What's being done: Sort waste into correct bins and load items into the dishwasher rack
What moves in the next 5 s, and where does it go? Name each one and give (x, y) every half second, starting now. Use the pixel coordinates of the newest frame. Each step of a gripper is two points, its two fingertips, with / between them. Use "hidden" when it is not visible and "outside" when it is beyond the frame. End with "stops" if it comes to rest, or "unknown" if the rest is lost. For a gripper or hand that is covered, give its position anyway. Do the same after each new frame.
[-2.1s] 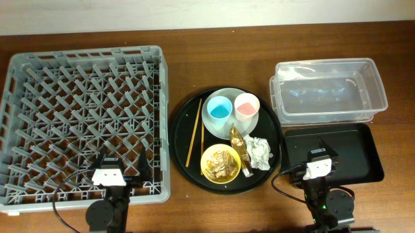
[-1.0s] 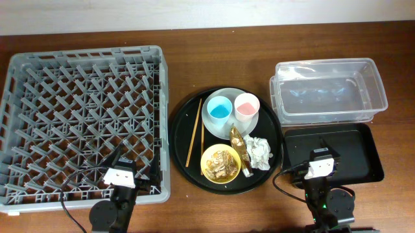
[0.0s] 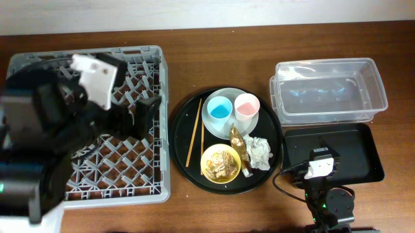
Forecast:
wooden chopstick: (194, 133) (194, 133) (194, 133) (194, 133) (193, 126) (192, 109) (162, 109) (152, 118) stops
robot's left gripper: (121, 81)/(161, 100) (168, 114)/(189, 121) (189, 125)/(198, 127) (189, 138)/(195, 139) (192, 134)/(198, 136) (194, 127)/(194, 127) (148, 113)/(148, 113) (140, 118)/(158, 117) (127, 130)/(164, 129) (125, 138)/(162, 137) (125, 139)/(162, 138)
robot's right gripper: (284, 145)/(318, 138) (284, 145)/(318, 138) (284, 145)/(318, 138) (284, 145)/(318, 138) (284, 145)/(318, 138) (284, 145)/(318, 138) (284, 145)/(318, 138) (284, 145)/(318, 138) (284, 144)/(318, 138) (294, 144)/(330, 138) (264, 149)/(279, 149)

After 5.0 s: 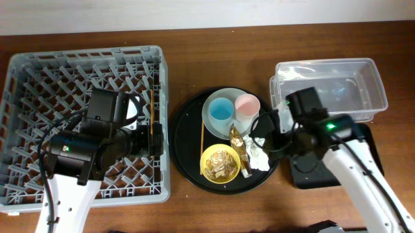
wooden chopstick: (202, 140) (202, 140) (202, 140) (202, 140) (198, 139) (193, 138) (193, 138) (194, 141) stops
crumpled white napkin: (258, 152) (259, 154) hidden (316, 100) (316, 100) (316, 100) (316, 100) (316, 100) hidden hidden (316, 100)
gold foil wrapper: (241, 150) (241, 150) (241, 150) (241, 150) (244, 151) (248, 153) (258, 140) (295, 89) hidden hidden (313, 84)
yellow bowl: (220, 164) (220, 164) (220, 164) (220, 164) (215, 164) (210, 165) (210, 165) (213, 167) (213, 168) (213, 168) hidden
pile of food scraps: (221, 165) (221, 165) (221, 165) (221, 165) (216, 166) (211, 167) (211, 167) (213, 169) (214, 170) (214, 170) hidden
robot's right gripper: (264, 149)/(279, 149) (259, 156)/(260, 156) (323, 89)/(324, 90) (286, 128)/(308, 129) (244, 165)/(246, 165) (236, 163)/(252, 157) (241, 159)/(259, 152) (250, 128)/(250, 128) (312, 84)/(337, 96) (220, 156)/(229, 150) (193, 184)/(202, 175)

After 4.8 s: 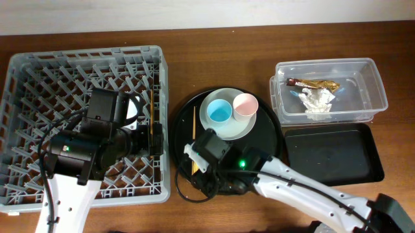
yellow bowl: hidden (215, 166) (223, 161) (223, 161) (227, 165) (265, 154) (303, 143) (342, 132) (307, 144) (272, 155) (244, 164)
pile of food scraps: hidden hidden (224, 162) (224, 162) hidden hidden hidden (341, 161) (340, 158) (338, 156) (337, 154)
robot's right gripper: (194, 186)/(203, 177) (199, 182)/(203, 179) (209, 178)/(216, 174) (211, 180)/(215, 178) (213, 177)/(213, 177) (246, 154)/(246, 154) (340, 126)/(340, 126) (350, 130)/(350, 130) (348, 132)/(348, 132) (279, 132)/(279, 132) (231, 157)/(246, 153)

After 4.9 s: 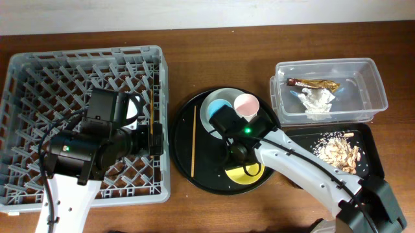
wooden chopstick: (194, 142) (194, 142) (195, 141) (193, 144) (160, 126) (153, 125) stops
pink cup: (246, 107) (246, 107) (247, 108) (248, 111) (248, 111) (248, 111) (248, 114) hidden (242, 101) (219, 105) (181, 99)
blue cup: (220, 113) (220, 113) (220, 118) (223, 121) (223, 121) (218, 123) stops
robot's left gripper: (125, 138)/(163, 137) (183, 139)/(201, 141) (194, 138)/(206, 140) (195, 143)/(195, 143) (154, 118)/(154, 118) (142, 124)/(167, 125) (132, 154)/(159, 155) (130, 146)/(166, 149) (212, 89)/(213, 127) (219, 96)/(216, 128) (180, 80)/(184, 98)
robot's right gripper: (227, 162)/(238, 160) (285, 122)/(321, 127) (285, 122)/(321, 127) (285, 122)/(321, 127) (285, 122)/(321, 127) (284, 121)/(319, 126) (231, 115)/(248, 111) (244, 100)/(244, 100) (247, 114)/(247, 114) (226, 118)/(226, 118) (251, 101)/(245, 86)

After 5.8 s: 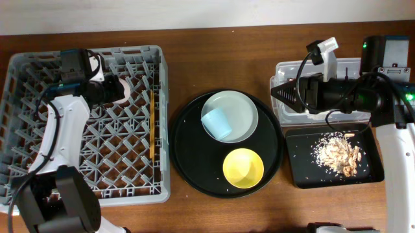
blue cup: (217, 124) (217, 124) (217, 123) (217, 121) (219, 120) (221, 126) (218, 120) (216, 115) (214, 116) (218, 127) (226, 106)
robot's left gripper: (105, 93)/(123, 88) (105, 62)/(106, 62) (111, 97)/(126, 91) (95, 101)/(129, 90) (99, 109)/(132, 97) (195, 106)/(223, 114) (200, 99)/(222, 106) (175, 91)/(200, 99) (175, 94)/(188, 102) (209, 108)/(207, 127) (215, 112)/(214, 132)
robot's right gripper: (272, 92)/(284, 89) (245, 108)/(260, 101) (233, 102)/(252, 93) (216, 139)/(232, 130) (216, 134)/(239, 127) (252, 115)/(271, 116) (251, 122)/(263, 123) (220, 133)/(231, 135) (218, 119)/(219, 119) (229, 139)/(229, 138) (232, 119)/(232, 119)

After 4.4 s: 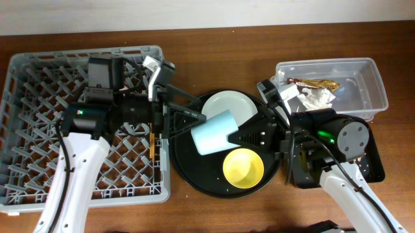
yellow bowl: (243, 168) (243, 168) (243, 168) (243, 168) (243, 168) (243, 168) (243, 168) (243, 168) (243, 168) (239, 170) (233, 171)
blue cup: (215, 133) (230, 106) (209, 105) (133, 118) (121, 122) (128, 126) hidden (128, 126) stops
robot's left gripper: (200, 102)/(205, 119) (208, 108)/(204, 127) (214, 113)/(215, 124) (110, 130)/(128, 125) (108, 132)/(127, 125) (100, 115)/(127, 107) (151, 136)/(173, 137) (256, 162)/(273, 174) (255, 178)/(261, 183) (254, 182)/(257, 185) (258, 146)/(258, 146)
robot's right gripper: (229, 139)/(229, 138) (242, 112)/(242, 112) (227, 122)/(227, 121) (243, 123)/(236, 112) (242, 123)/(235, 113) (251, 106)/(247, 104) (308, 72)/(340, 83) (314, 78)/(349, 89) stops

